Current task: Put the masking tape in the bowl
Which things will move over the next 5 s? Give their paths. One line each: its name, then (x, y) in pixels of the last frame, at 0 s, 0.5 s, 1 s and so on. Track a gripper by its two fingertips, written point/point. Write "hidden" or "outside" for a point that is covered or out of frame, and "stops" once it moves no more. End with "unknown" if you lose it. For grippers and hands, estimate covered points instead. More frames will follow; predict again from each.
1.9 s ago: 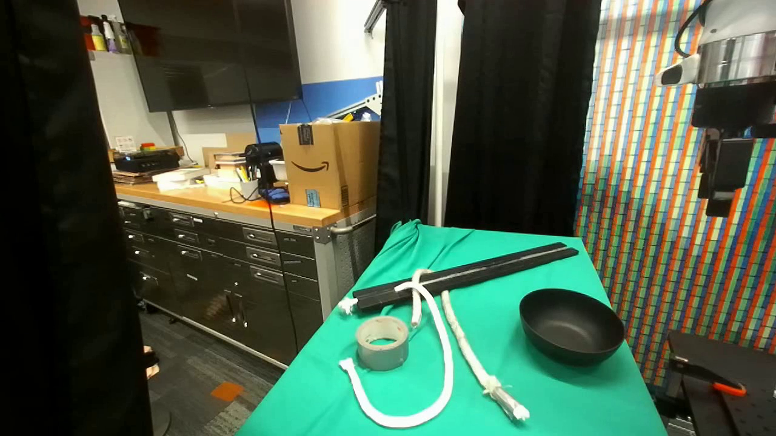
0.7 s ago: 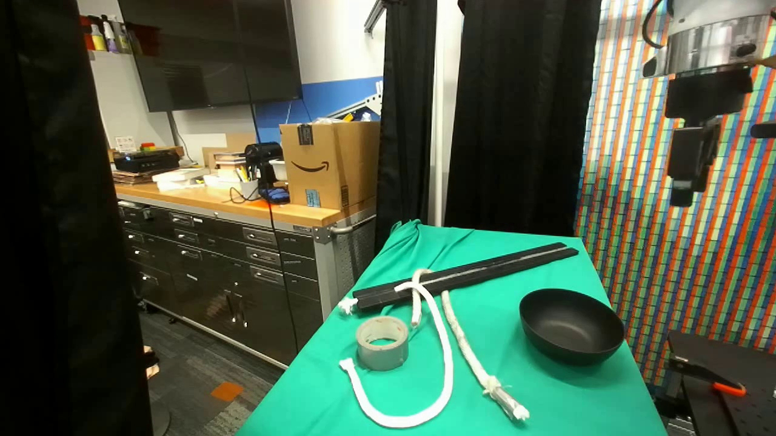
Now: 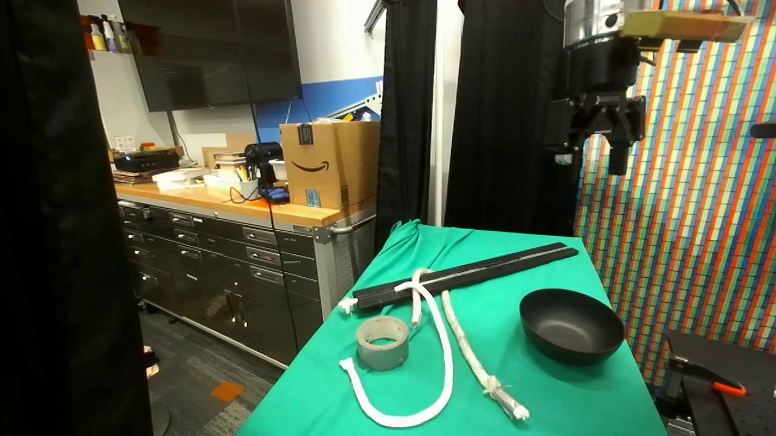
gripper: (617, 175)/(572, 182) (575, 189)/(524, 193) (550, 208)/(495, 214) (526, 237)/(472, 249) (487, 215)/(436, 220) (439, 228)/(385, 223) (417, 265)/(364, 258) (421, 289)/(370, 283) (435, 311)/(385, 309) (441, 327)/(392, 326) (441, 337)/(395, 335)

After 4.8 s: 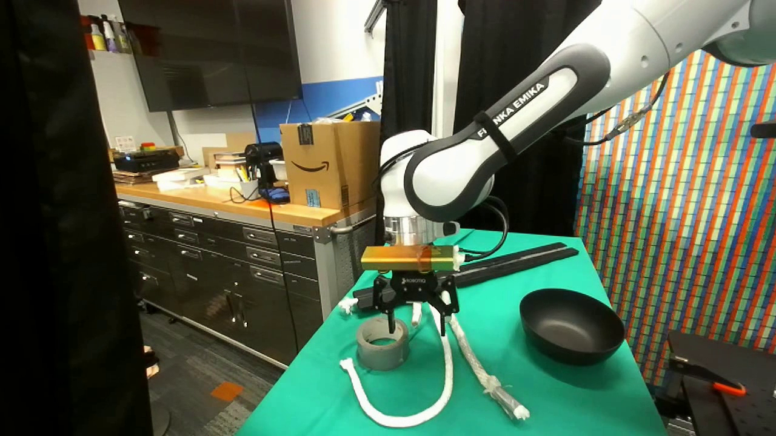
grey tape roll: (382, 343) (382, 343) (382, 343) (385, 345) (383, 335) (408, 266) (472, 228) (529, 239) (552, 265) (552, 280) (559, 306)
gripper: (442, 334)/(395, 331) (440, 344)/(395, 341) (429, 353)/(401, 351) (414, 351)/(407, 350) (411, 340)/(404, 339) (427, 266)/(418, 266) (505, 221)/(497, 223) (562, 234)/(554, 236) (578, 260)/(571, 263) (575, 277)/(568, 279) (583, 289)/(574, 291)

